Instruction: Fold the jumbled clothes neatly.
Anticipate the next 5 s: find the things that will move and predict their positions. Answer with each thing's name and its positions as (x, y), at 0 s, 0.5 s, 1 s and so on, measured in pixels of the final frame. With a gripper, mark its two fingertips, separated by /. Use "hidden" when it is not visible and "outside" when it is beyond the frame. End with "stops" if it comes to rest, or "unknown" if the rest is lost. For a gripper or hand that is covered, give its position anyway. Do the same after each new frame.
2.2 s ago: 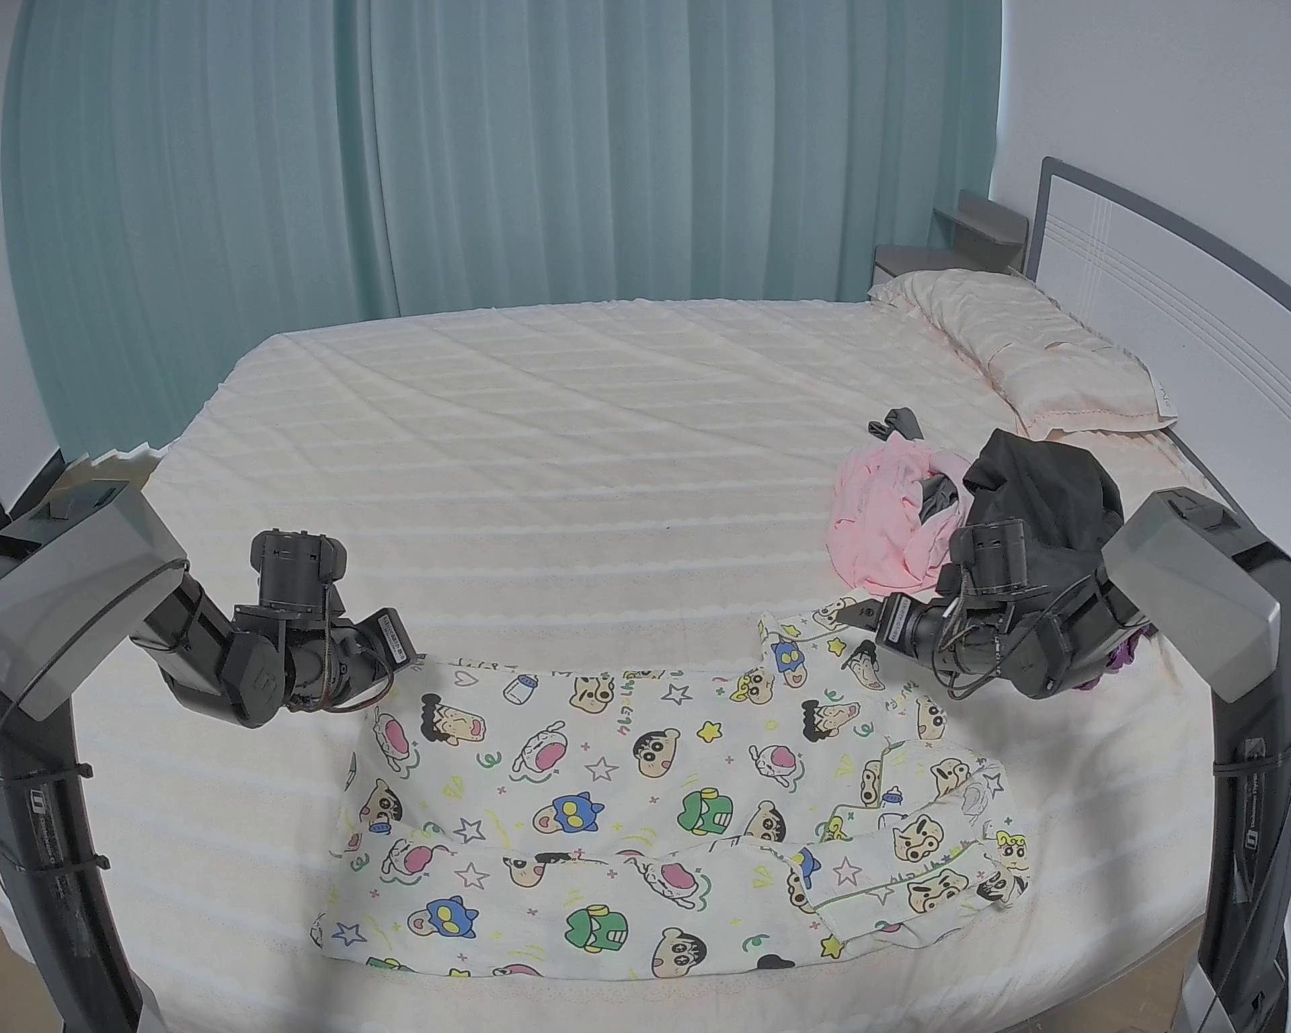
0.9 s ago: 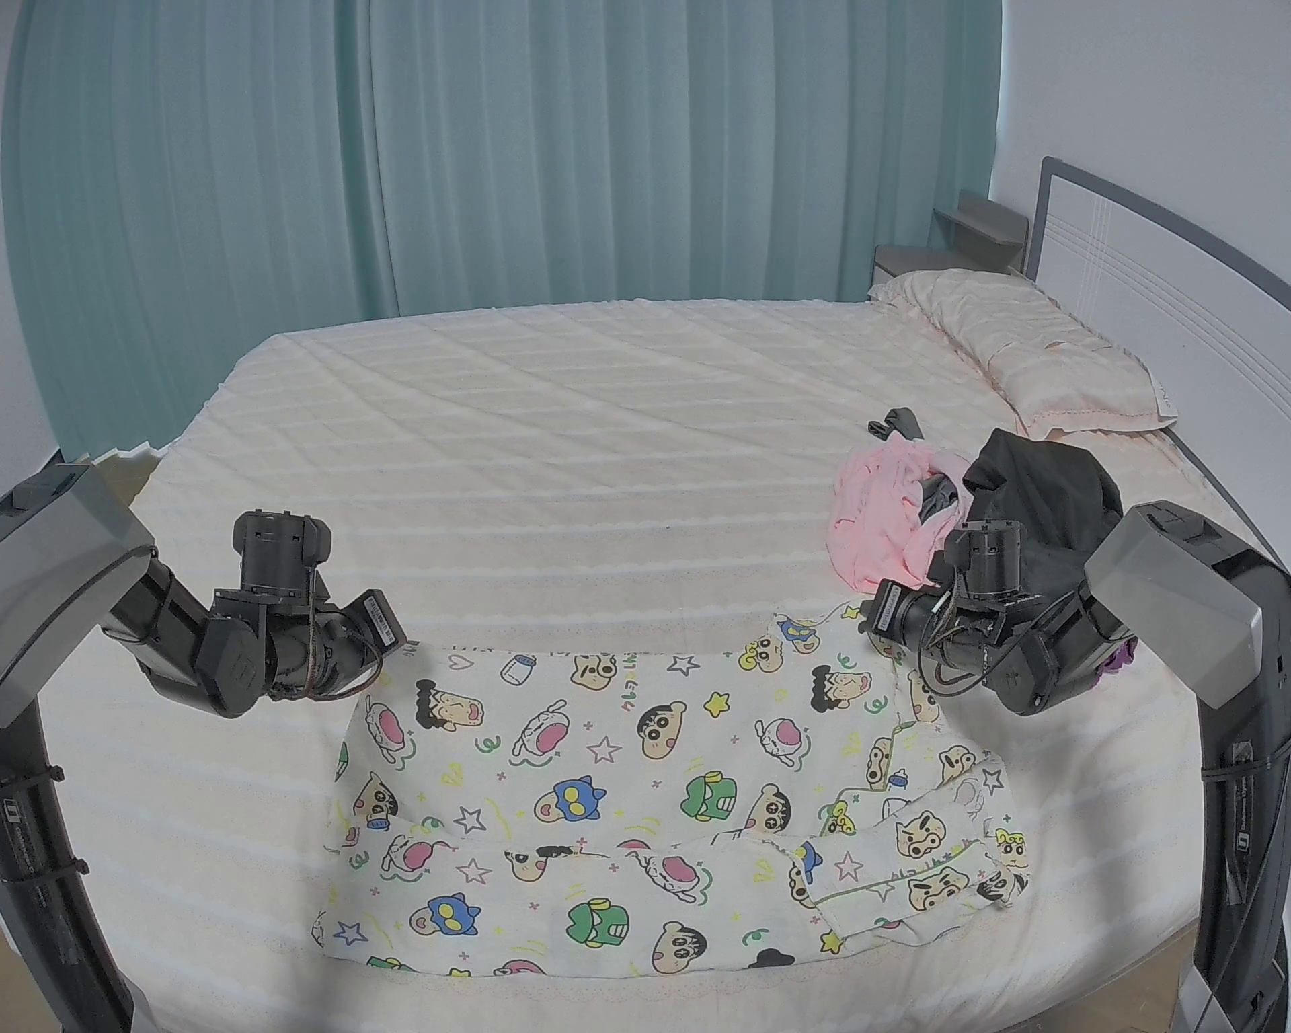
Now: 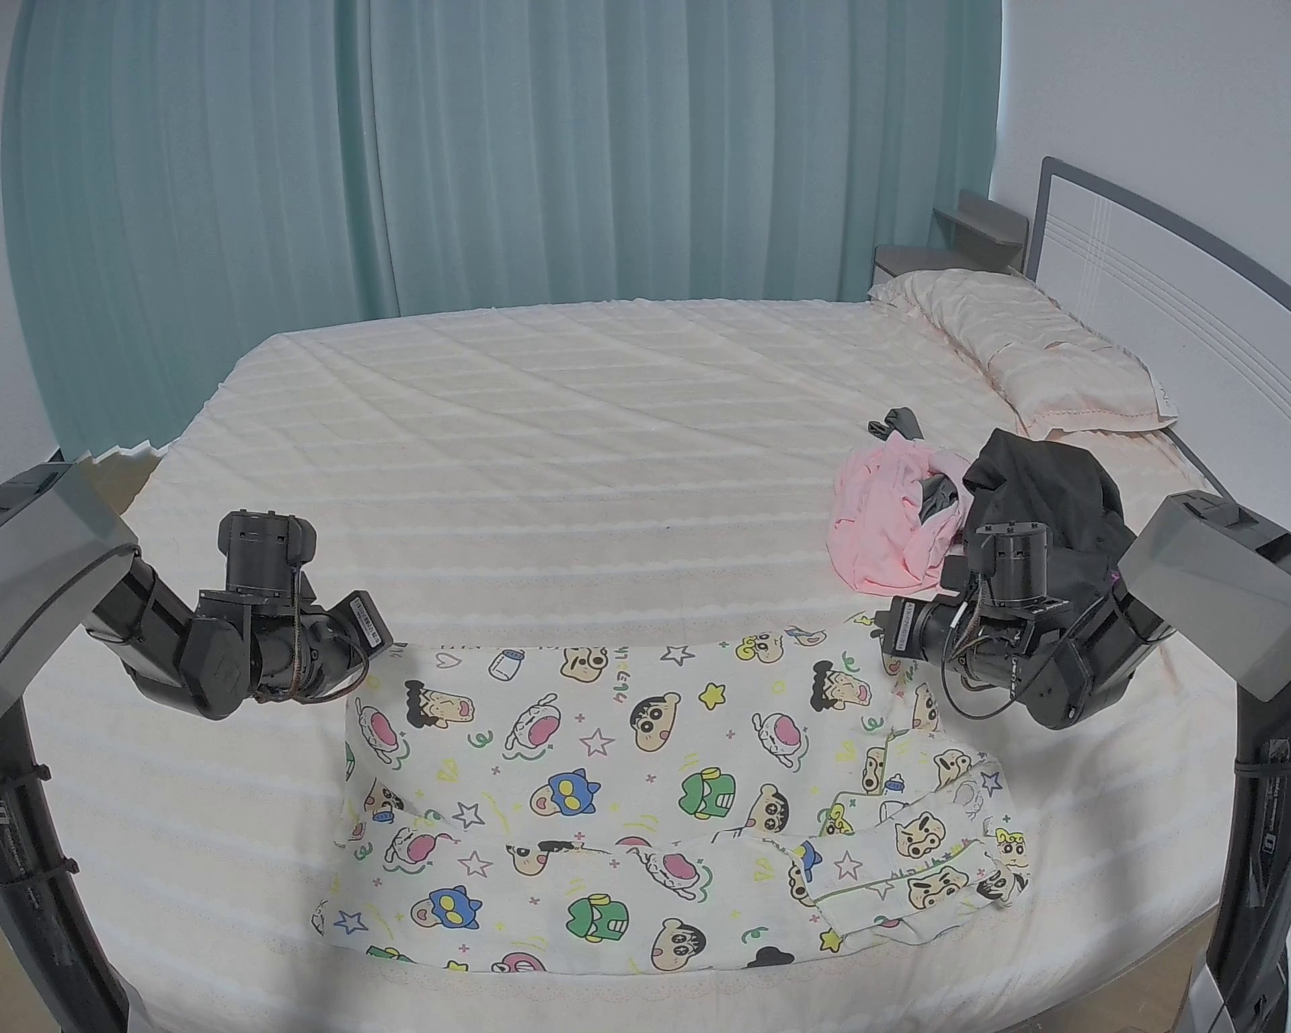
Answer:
white cartoon-print shirt: (672, 799) (670, 819) (670, 851) stops
robot's left gripper: (377, 645)/(380, 643) (365, 672)/(368, 670) (362, 747)/(366, 745) (333, 815)/(400, 784) (323, 827)/(367, 753) (332, 860)/(368, 780) (334, 861)/(371, 782) (337, 860)/(373, 782) (339, 860)/(376, 783) stops
robot's right gripper: (882, 616)/(885, 617) (901, 658)/(905, 658) (920, 731)/(923, 731) (894, 791)/(960, 791) (920, 721)/(985, 744) (918, 705)/(979, 739) (909, 712)/(961, 739) (947, 727)/(950, 728) (925, 700)/(928, 701) (897, 681)/(959, 704) (882, 615)/(952, 643)

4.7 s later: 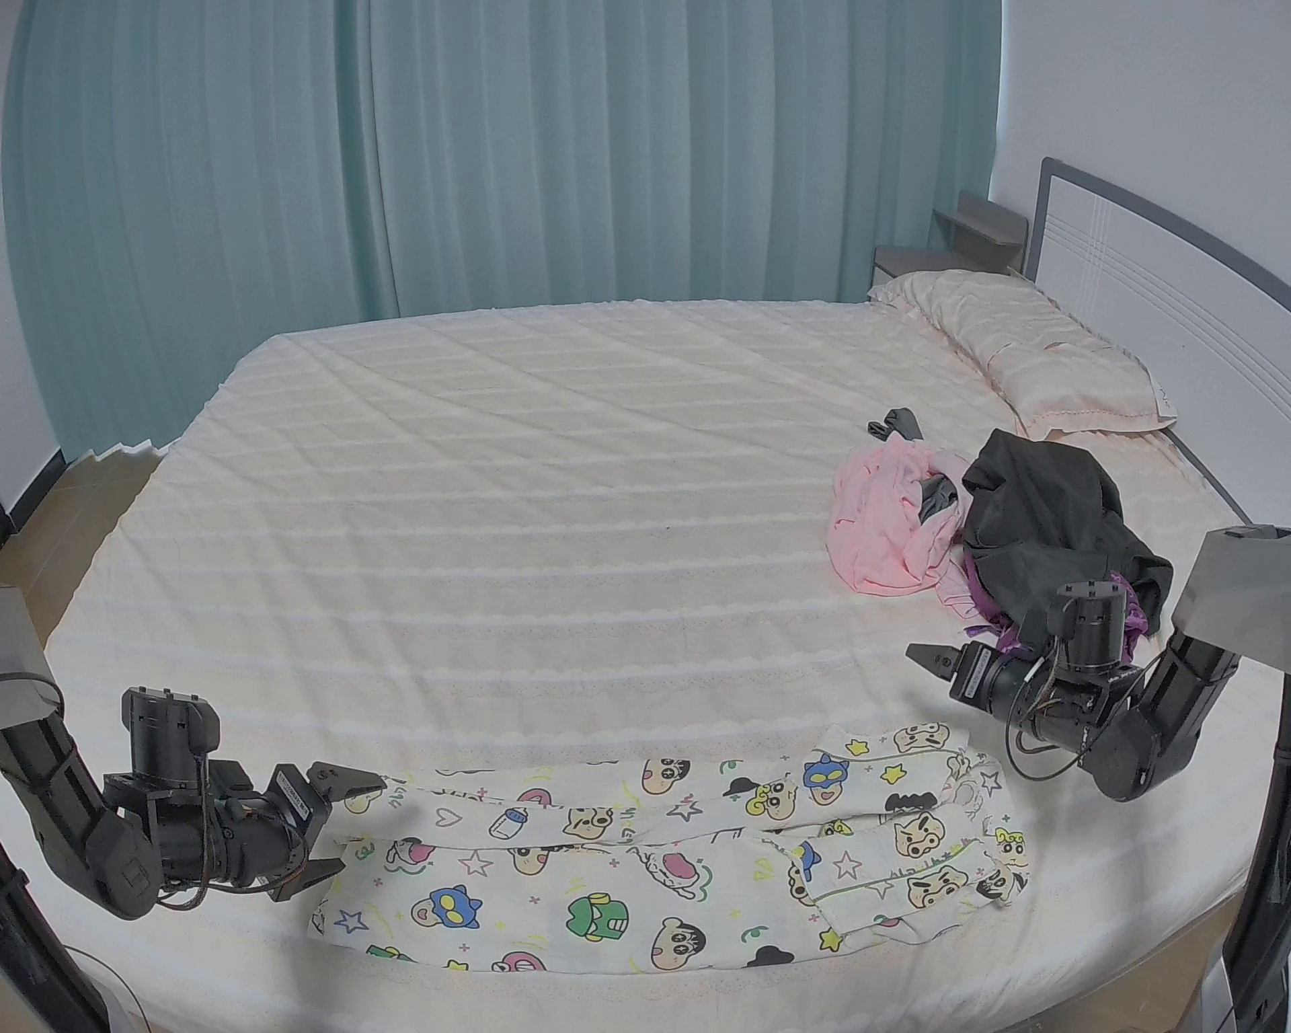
robot's right gripper: (910, 651)/(973, 679) (841, 626)/(919, 650) (793, 666)/(880, 683) (785, 709)/(874, 713) (772, 728)/(858, 728) (815, 725)/(819, 725) (797, 722)/(801, 722) (752, 720)/(846, 722) (731, 763)/(828, 765) (741, 803)/(837, 802) (751, 786)/(849, 788)

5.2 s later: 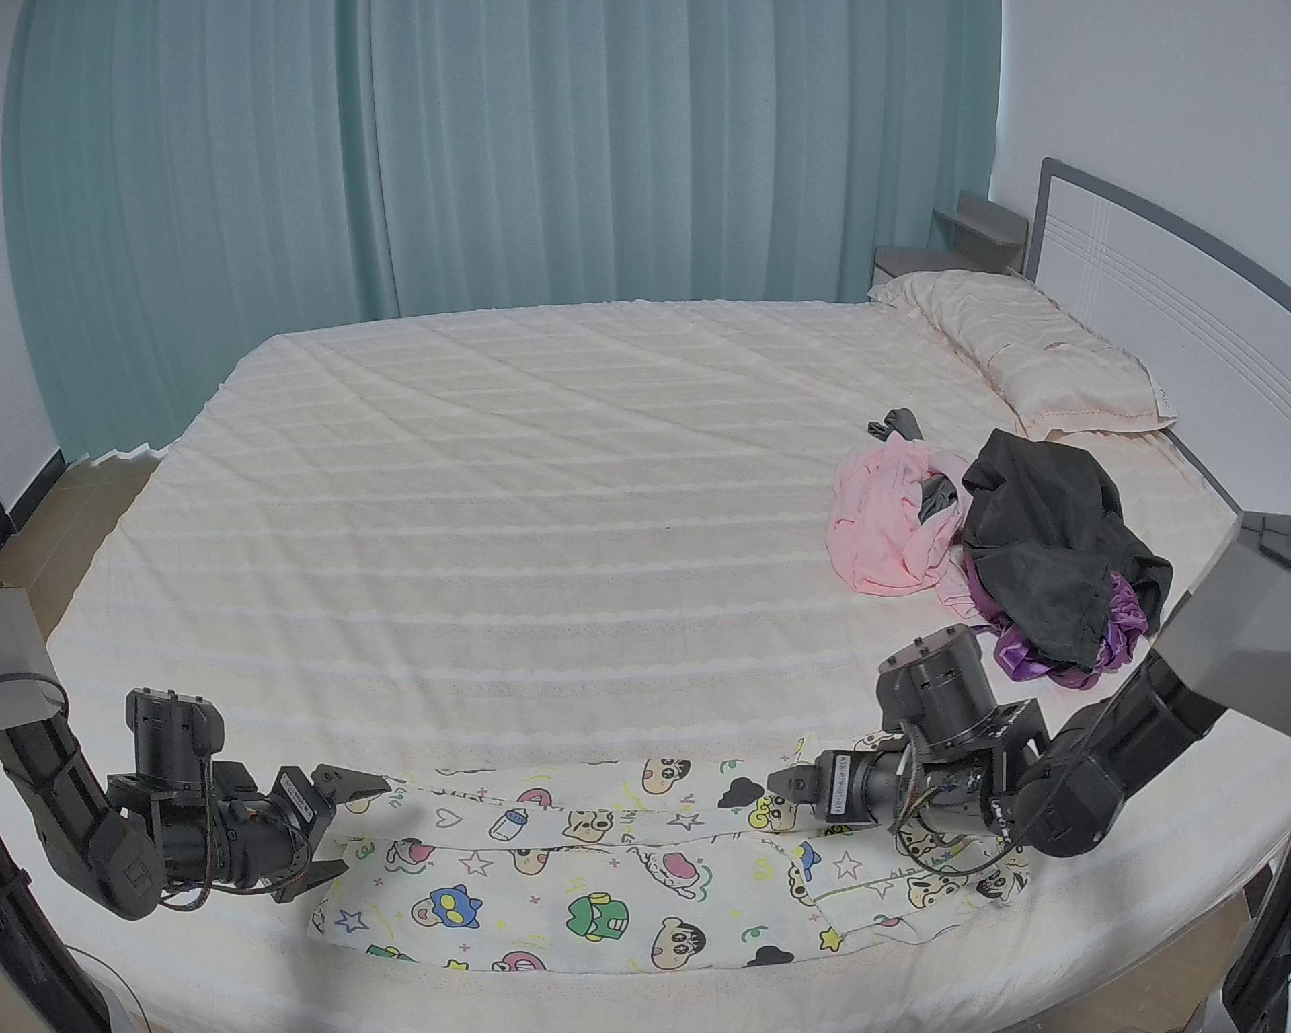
robot's left gripper: (346, 864)/(387, 788) (346, 863)/(387, 788) (346, 866)/(387, 791) (347, 865)/(387, 790) (347, 867)/(387, 792) (346, 867)/(387, 792) (347, 865)/(387, 790) (346, 862)/(387, 787) (307, 802)/(357, 734) (305, 762)/(383, 737) (343, 788)/(418, 767)
robot's right gripper: (773, 778)/(871, 782) (881, 776)/(963, 807) (912, 758)/(983, 802) (889, 749)/(955, 791) (930, 772)/(933, 774) (951, 787)/(962, 794) (918, 734)/(982, 778) (871, 725)/(929, 775) (880, 730)/(935, 779) (873, 750)/(930, 796) (870, 755)/(929, 800)

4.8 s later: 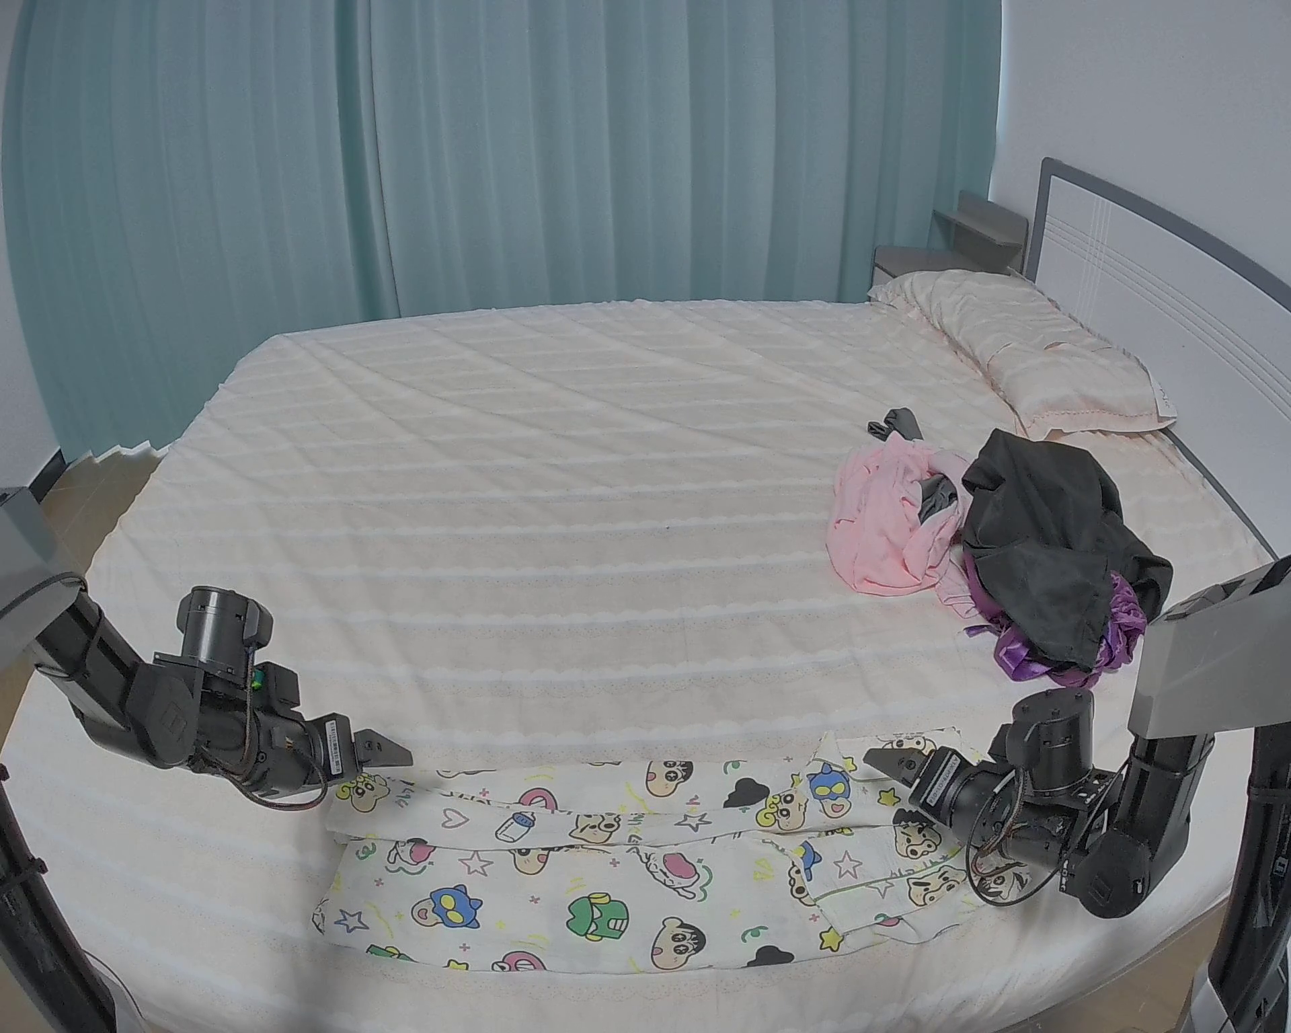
white cartoon-print shirt: (674, 855) (674, 855) (673, 854) (667, 849) (661, 844) (653, 835) (654, 837) (658, 841) (670, 855) stops
robot's left gripper: (330, 780)/(407, 761) (355, 790)/(415, 773) (378, 792)/(381, 791) (381, 768)/(384, 767) (385, 701)/(388, 700) (391, 656)/(393, 654) (378, 640)/(380, 638) (373, 680)/(376, 679) (354, 781)/(357, 780) (339, 857)/(352, 859) (301, 838)/(359, 830)
robot's right gripper: (871, 755)/(929, 800) (870, 756)/(929, 801) (871, 735)/(940, 766) (847, 748)/(926, 768) (841, 764)/(919, 783) (842, 756)/(918, 780) (847, 752)/(922, 778) (848, 754)/(923, 779) (851, 756)/(927, 781) stops

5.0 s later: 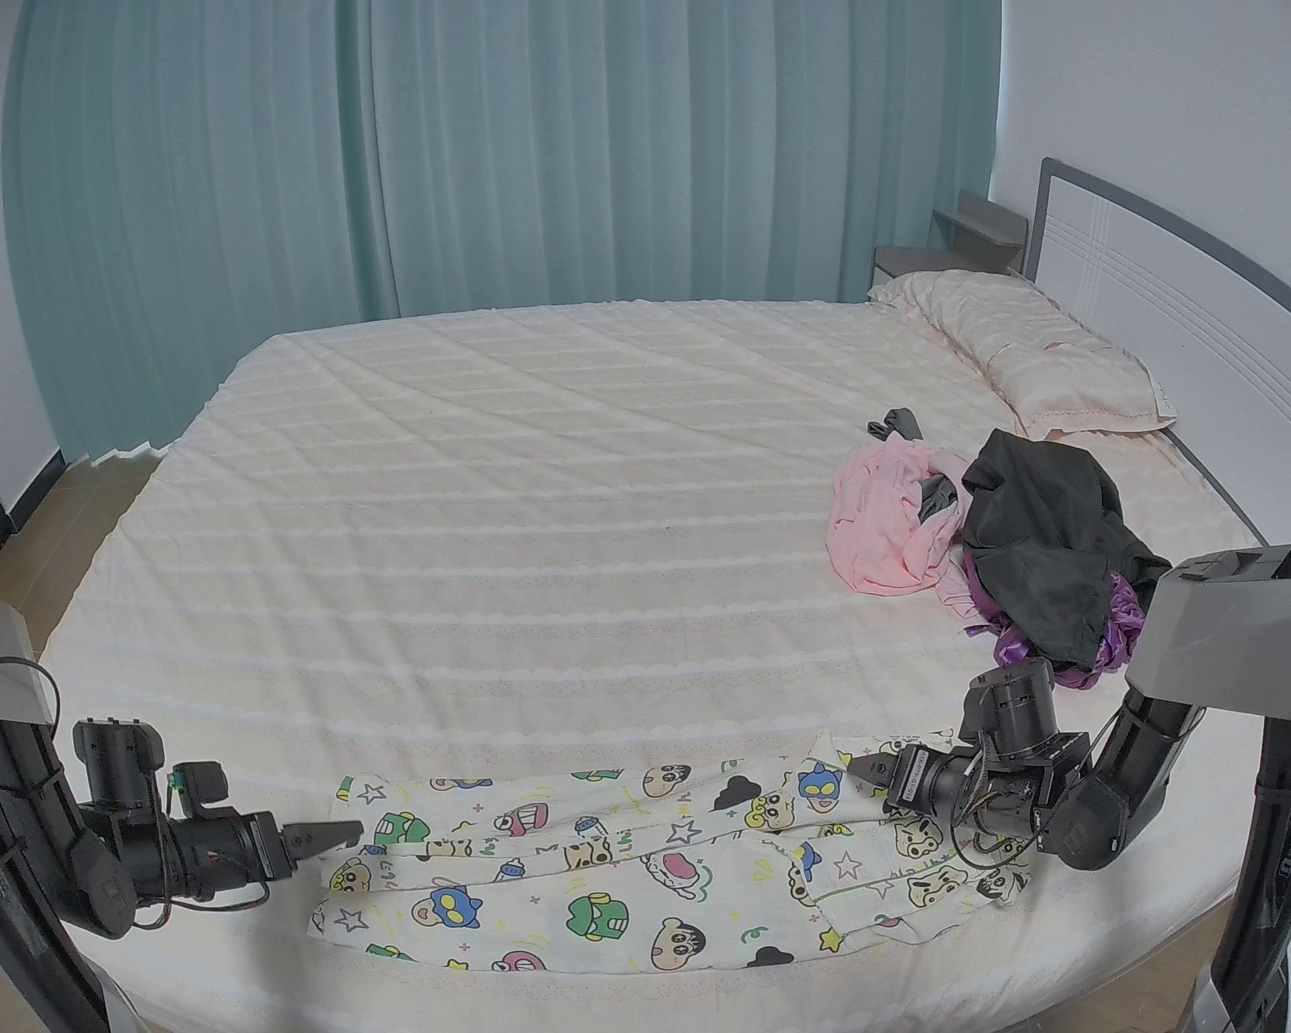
robot's left gripper: (301, 838)/(359, 830) (340, 786)/(386, 730) (416, 862)/(480, 810) (405, 943)/(479, 907) (345, 841)/(405, 794) (310, 823)/(371, 782) (345, 812)/(372, 794) (359, 791)/(361, 789) (355, 739)/(358, 737) (352, 694)/(355, 691) (350, 728)/(378, 700)

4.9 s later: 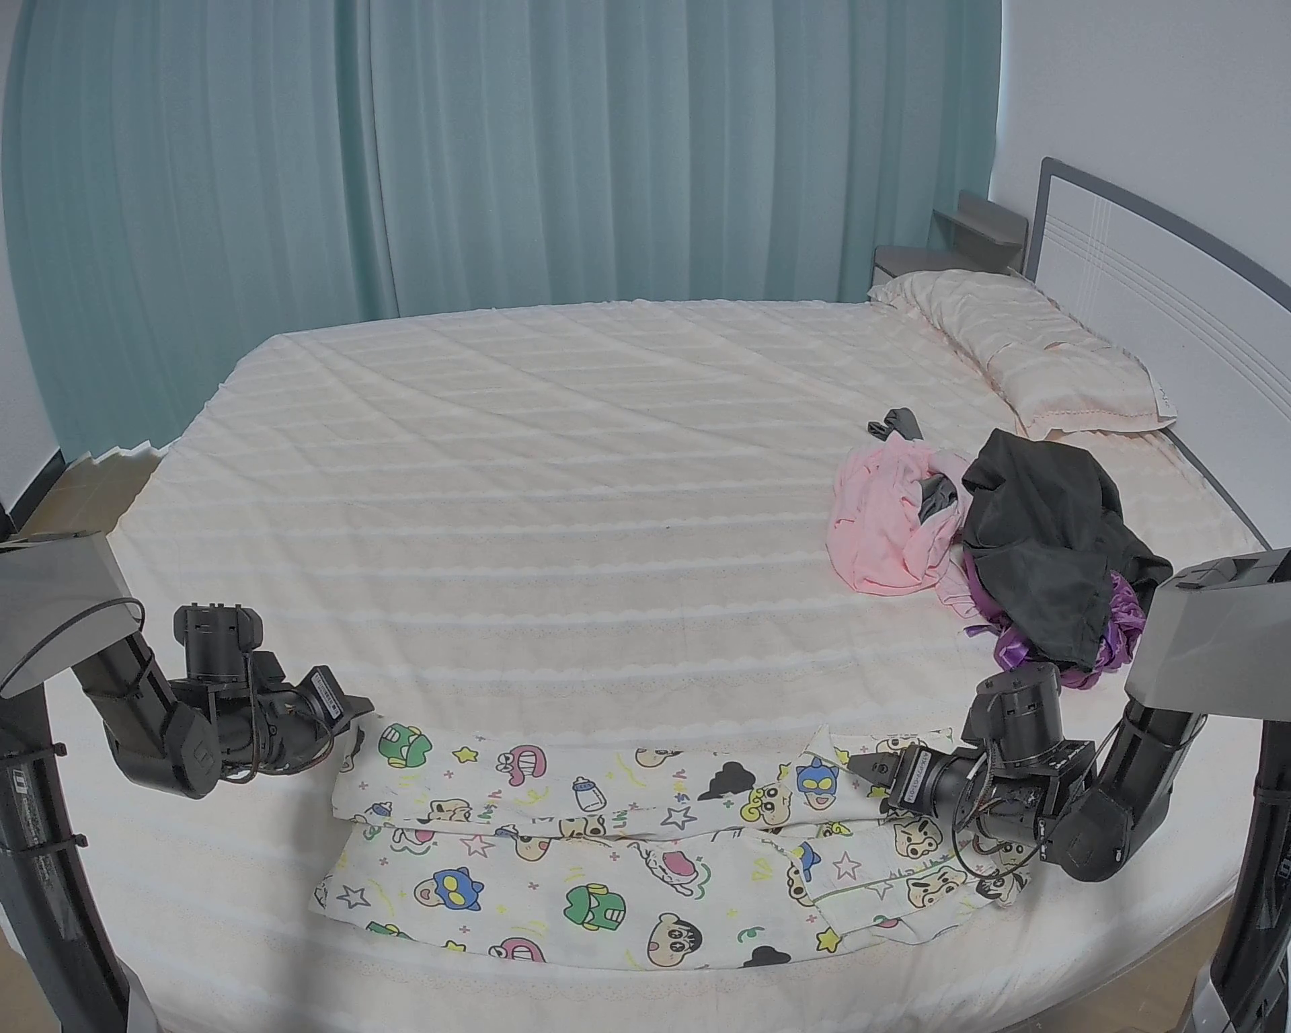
robot's left gripper: (358, 716)/(368, 706) (329, 761)/(373, 702) (324, 785)/(360, 713) (334, 796)/(372, 725) (348, 813)/(388, 744) (327, 810)/(381, 757) (329, 811)/(402, 791) (349, 831)/(427, 829) (354, 825)/(432, 824) (368, 825)/(428, 825) (391, 822)/(396, 821)
robot's right gripper: (855, 761)/(930, 785) (871, 726)/(944, 758) (908, 758)/(979, 793) (902, 780)/(938, 798) (936, 782)/(939, 784) (911, 774)/(975, 812) (922, 758)/(986, 798) (921, 760)/(985, 799) (919, 761)/(983, 800) (917, 763)/(981, 801) (923, 749)/(986, 790)

